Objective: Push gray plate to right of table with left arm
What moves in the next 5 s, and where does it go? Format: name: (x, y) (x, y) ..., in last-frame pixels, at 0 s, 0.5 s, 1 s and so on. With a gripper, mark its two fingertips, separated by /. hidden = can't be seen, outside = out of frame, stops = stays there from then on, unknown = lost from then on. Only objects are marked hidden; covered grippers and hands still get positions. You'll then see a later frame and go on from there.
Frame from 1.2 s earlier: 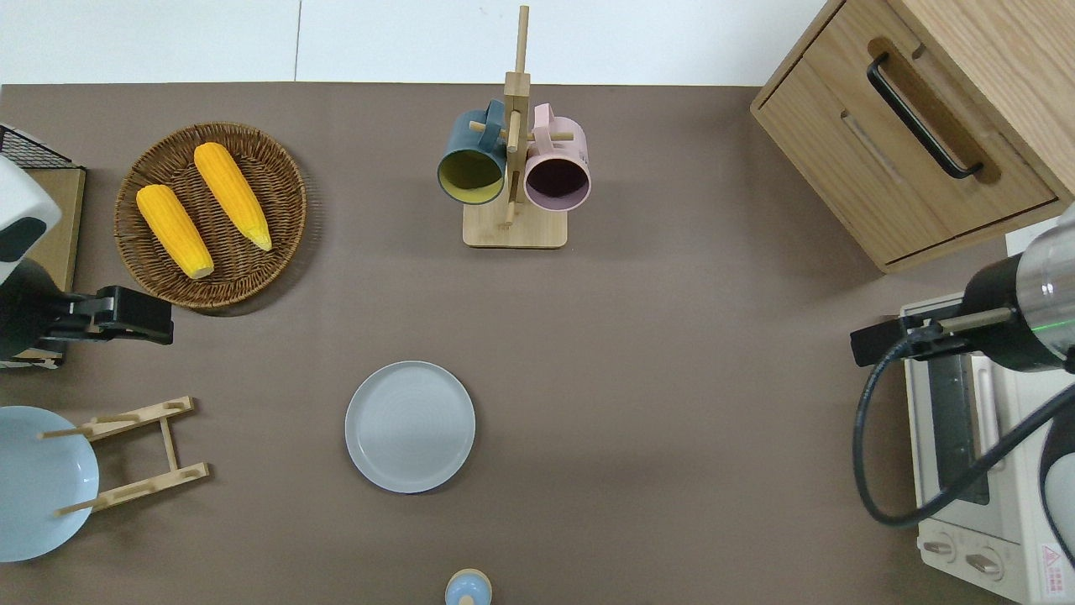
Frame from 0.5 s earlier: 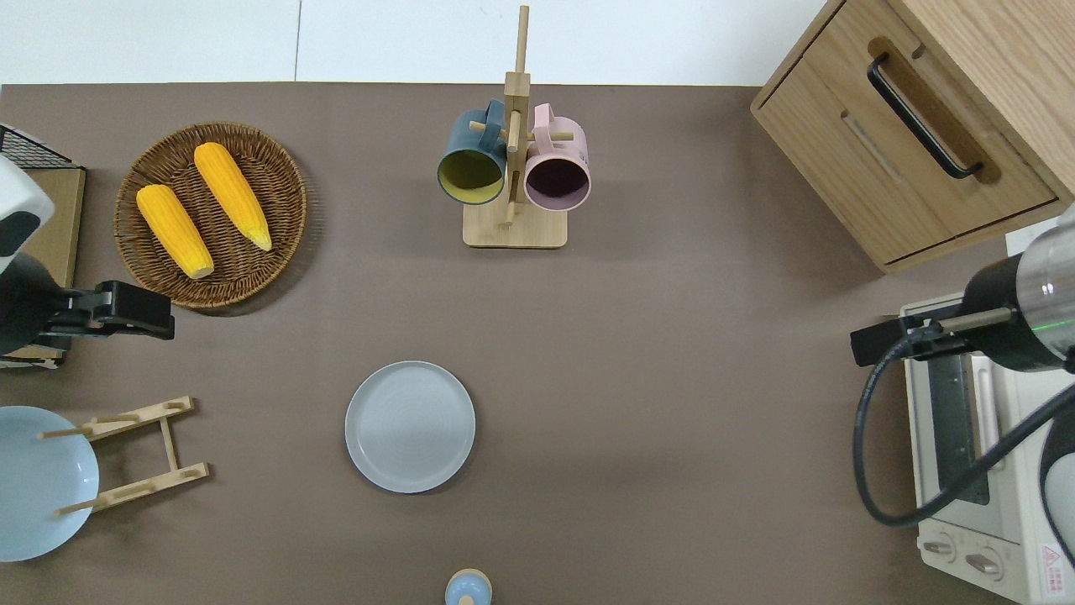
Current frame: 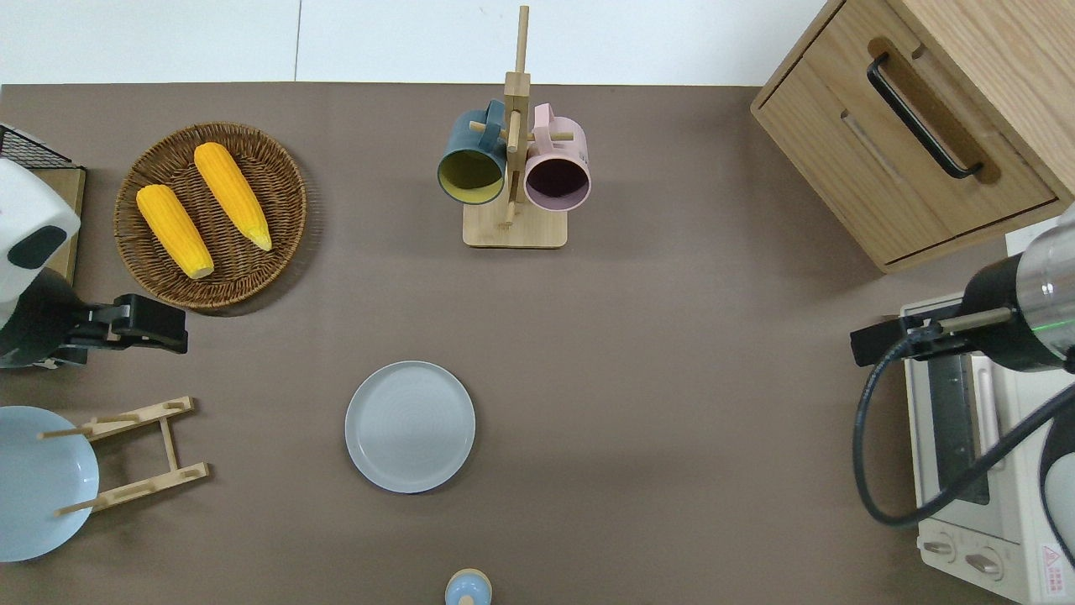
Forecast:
gray plate: (410, 427) (410, 427) (410, 427) (410, 427) (410, 427) (410, 427) (413, 418) (415, 409) (415, 406) (441, 398) (511, 388)
robot's left gripper: (184, 346)/(91, 357) (244, 393)/(160, 407) (304, 417)/(229, 432) (351, 421)/(286, 436) (373, 425)/(312, 440) (385, 421)/(327, 436) (376, 421)/(340, 431) (358, 423)/(356, 424) (358, 423)/(356, 424) (375, 421)/(373, 422) (457, 415)/(454, 416)

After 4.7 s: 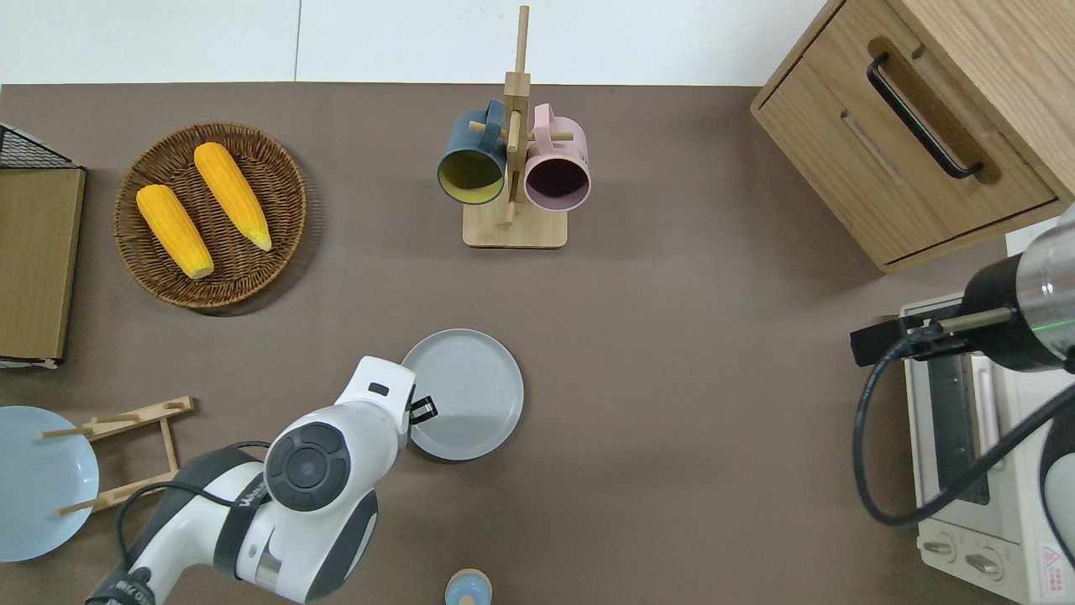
gray plate: (460, 393) (533, 387) (564, 388) (582, 393) (591, 400) stops
robot's left gripper: (403, 419)/(400, 421) (484, 417)/(481, 418) (513, 419)/(511, 420) (533, 426)/(531, 427) (551, 430)/(531, 443) (567, 418)/(517, 450) (526, 380)/(469, 412) (415, 329)/(346, 362) (248, 306)/(163, 336) (148, 314)/(53, 345) (139, 324)/(41, 343)

